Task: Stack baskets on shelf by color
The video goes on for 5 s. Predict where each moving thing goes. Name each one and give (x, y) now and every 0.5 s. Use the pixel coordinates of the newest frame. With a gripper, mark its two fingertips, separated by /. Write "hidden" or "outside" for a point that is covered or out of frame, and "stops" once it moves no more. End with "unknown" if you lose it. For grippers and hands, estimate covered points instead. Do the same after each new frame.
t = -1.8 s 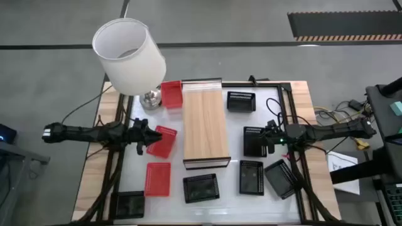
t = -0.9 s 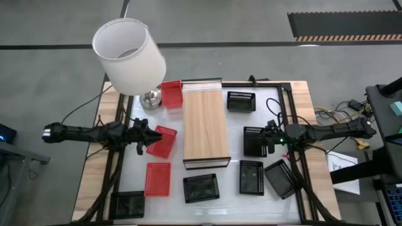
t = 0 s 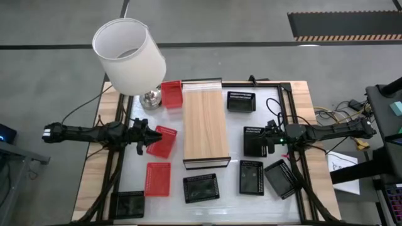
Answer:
robot's left gripper: (163, 136)/(163, 139) (163, 136)/(163, 139) (163, 136)/(163, 139) (163, 136)/(163, 139) (163, 134)/(163, 137) (154, 122)/(153, 124) (147, 119)/(145, 122) (155, 121)/(153, 125) (180, 156)/(178, 160) (196, 203)/(195, 208) (204, 205)/(204, 210)
robot's right gripper: (250, 142)/(250, 142) (250, 142)/(250, 142) (250, 142)/(250, 142) (250, 142)/(250, 142) (250, 136)/(250, 136) (250, 134)/(250, 134) (250, 134)/(250, 134) (253, 132)/(253, 132) (256, 139)/(256, 139) stops

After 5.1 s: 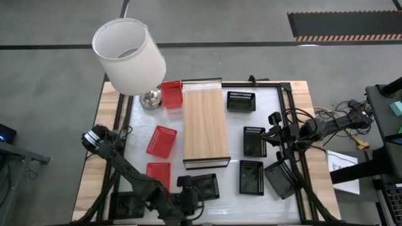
black plastic basket: (201, 188) (201, 188) (201, 188) (201, 188) (201, 188) (201, 188) (201, 188) (203, 192) (212, 197) (220, 170) (211, 112)
robot's left gripper: (203, 201)/(204, 205) (197, 206)/(198, 210) (198, 205)/(198, 209) (199, 199)/(199, 203) (195, 204)/(196, 209) (200, 196)/(200, 206) (201, 198)/(202, 205) (201, 202)/(201, 202) (208, 213)/(208, 213) (214, 183)/(214, 183) (208, 117)/(208, 117)

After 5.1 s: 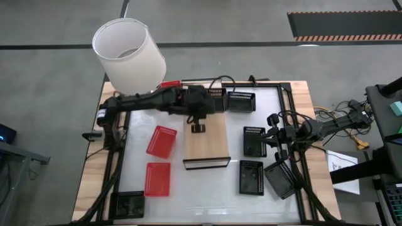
robot's left gripper: (207, 111)/(207, 111) (203, 105)/(203, 105) (203, 105)/(203, 105) (202, 102)/(202, 105) (202, 106)/(202, 110) (208, 159)/(207, 163) (204, 159)/(203, 163) (191, 148)/(191, 152) (187, 146)/(187, 150) stops
robot's right gripper: (253, 142)/(253, 142) (253, 142)/(253, 142) (253, 142)/(253, 142) (253, 142)/(253, 142) (253, 142)/(253, 142) (251, 143)/(251, 143) (247, 132)/(247, 132) (249, 128)/(249, 125) (256, 134)/(259, 129) (253, 154)/(255, 150) (254, 140)/(258, 137)

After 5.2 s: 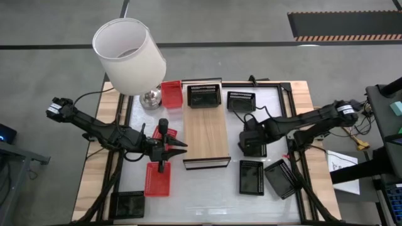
black plastic basket: (255, 142) (255, 142) (256, 142) (256, 138) (251, 131) (241, 117) (221, 97) (205, 91) (203, 92) (203, 95) (203, 95)
robot's left gripper: (187, 146)/(187, 150) (187, 146)/(187, 150) (187, 146)/(187, 150) (187, 146)/(187, 150) (187, 145)/(187, 148) (182, 138)/(182, 141) (179, 135)/(179, 139) stops
robot's right gripper: (248, 141)/(252, 139) (243, 146)/(248, 142) (241, 148)/(247, 144) (243, 146)/(246, 144) (248, 143)/(248, 143) (244, 129)/(244, 129) (224, 103)/(224, 103) (208, 98)/(208, 98) (207, 100)/(207, 100) (206, 102)/(206, 100) (216, 109)/(216, 105)

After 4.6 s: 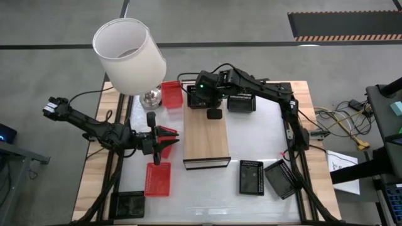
red plastic basket: (161, 142) (161, 142) (161, 142) (161, 142) (161, 142) (161, 142) (161, 142) (161, 142) (161, 141) (160, 139) (167, 133)
robot's left gripper: (178, 135)/(179, 139) (179, 135)/(179, 139) (178, 134)/(179, 138) (179, 136)/(179, 140) (182, 136)/(183, 139) (170, 144)/(171, 145) (168, 145)/(172, 147) (168, 144)/(173, 146) (167, 144)/(172, 146) (168, 145)/(168, 145) (168, 139)/(168, 139)
robot's right gripper: (206, 103)/(206, 100) (218, 114)/(217, 112) (228, 146)/(228, 146) (240, 152)/(240, 152) (244, 144)/(244, 144) (250, 142)/(250, 142) stops

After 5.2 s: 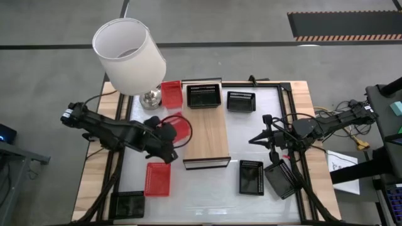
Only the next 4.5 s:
red plastic basket: (172, 130) (205, 127) (206, 124) stops
robot's left gripper: (175, 138)/(175, 138) (204, 138)/(204, 138) (206, 135)/(206, 135) (207, 132)/(208, 134) (207, 149)/(207, 151) (205, 146)/(205, 149) (204, 143)/(205, 145) (201, 136)/(201, 138) (204, 135)/(204, 138) (200, 162)/(201, 165)
robot's right gripper: (250, 142)/(250, 142) (250, 142)/(250, 142) (250, 142)/(250, 142) (250, 142)/(250, 142) (241, 145)/(241, 145) (225, 143)/(225, 143) (222, 134)/(222, 134) (225, 134)/(225, 134) (227, 134)/(227, 134) (236, 132)/(236, 132)

